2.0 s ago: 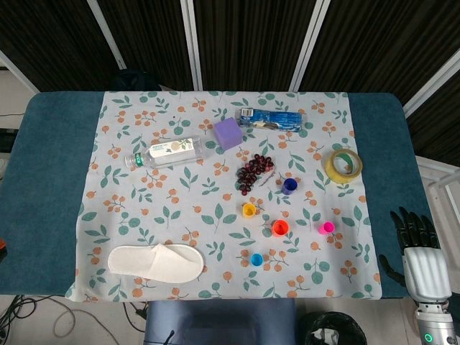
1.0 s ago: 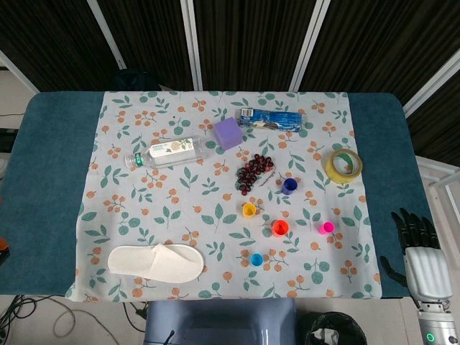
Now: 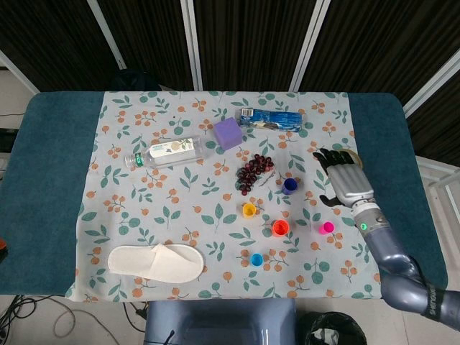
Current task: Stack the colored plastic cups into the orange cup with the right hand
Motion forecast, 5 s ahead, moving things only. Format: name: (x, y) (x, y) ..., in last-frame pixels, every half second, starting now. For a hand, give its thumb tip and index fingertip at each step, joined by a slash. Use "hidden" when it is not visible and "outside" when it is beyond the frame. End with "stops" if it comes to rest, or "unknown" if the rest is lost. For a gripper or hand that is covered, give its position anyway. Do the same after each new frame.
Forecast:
dark blue plastic cup: (289, 186) (289, 186) (289, 186) (289, 186) (289, 186) (289, 187) (287, 192) (292, 229) (288, 230) (286, 228) (284, 229)
right robot hand: (321, 197)/(315, 154) (290, 190)/(286, 162) (290, 193)/(287, 170) (290, 194)/(287, 176) (289, 193)/(287, 178) (289, 193)/(287, 179) (286, 201)/(282, 184) (295, 239)/(287, 221) (290, 240)/(283, 223) (288, 238)/(281, 220) (287, 238)/(278, 216)

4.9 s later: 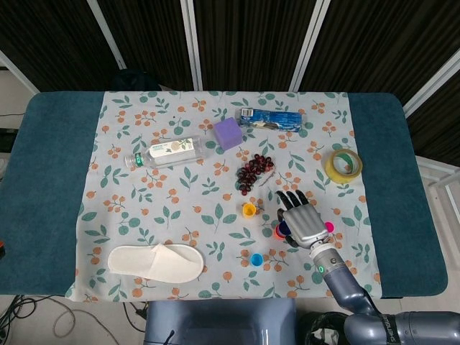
yellow plastic cup: (249, 211) (249, 211) (249, 211) (249, 211) (249, 211) (249, 211) (249, 211) (255, 212) (277, 220) (289, 227) (288, 229)
right robot hand: (287, 238)/(280, 221) (286, 239)/(271, 199) (263, 229)/(252, 194) (248, 225)/(239, 198) (249, 221)/(242, 200) (249, 219)/(244, 202) (250, 218)/(245, 203) (255, 220)/(251, 205) (275, 230)/(273, 213) (290, 237)/(285, 219) (290, 238)/(284, 221)

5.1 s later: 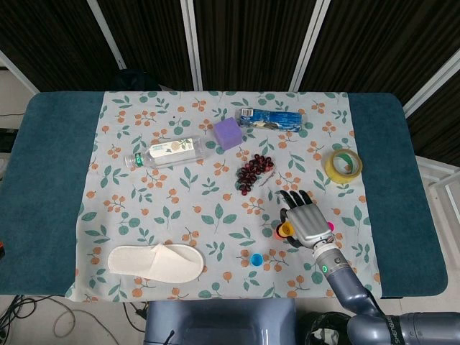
light blue plastic cup: (257, 259) (257, 259) (257, 259) (257, 259) (257, 259) (257, 259) (257, 260) (258, 260) (266, 250) (278, 230) (285, 222)
right robot hand: (289, 238)/(283, 221) (288, 243)/(276, 211) (283, 257)/(271, 233) (269, 273)/(257, 251) (262, 270)/(251, 249) (260, 269)/(250, 250) (260, 269)/(252, 253) (261, 268)/(254, 253) (269, 258)/(261, 242) (281, 239)/(275, 222) (288, 230)/(282, 214)

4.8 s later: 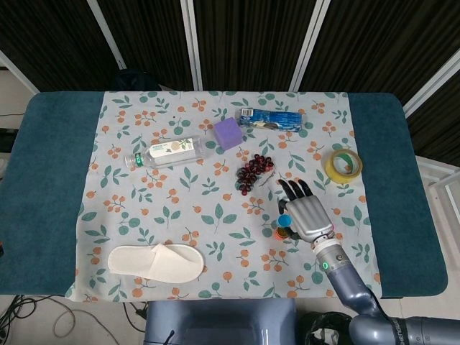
light blue plastic cup: (284, 221) (287, 223) (287, 227) (286, 229) stops
right robot hand: (287, 229)/(281, 213) (290, 231)/(285, 215) (291, 235)/(286, 219) (295, 234)/(288, 208) (304, 234)/(295, 201) (323, 236)/(317, 209) (327, 236)/(323, 213) (329, 236)/(326, 218) (327, 236)/(324, 219) stops

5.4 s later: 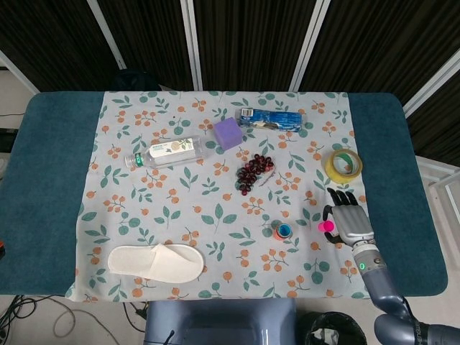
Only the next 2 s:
pink plastic cup: (326, 226) (303, 226) (291, 227) (287, 229) (284, 230)
right robot hand: (326, 234)/(325, 220) (305, 234)/(301, 220) (294, 235)/(289, 220) (290, 237)/(285, 222) (292, 239)/(279, 203)

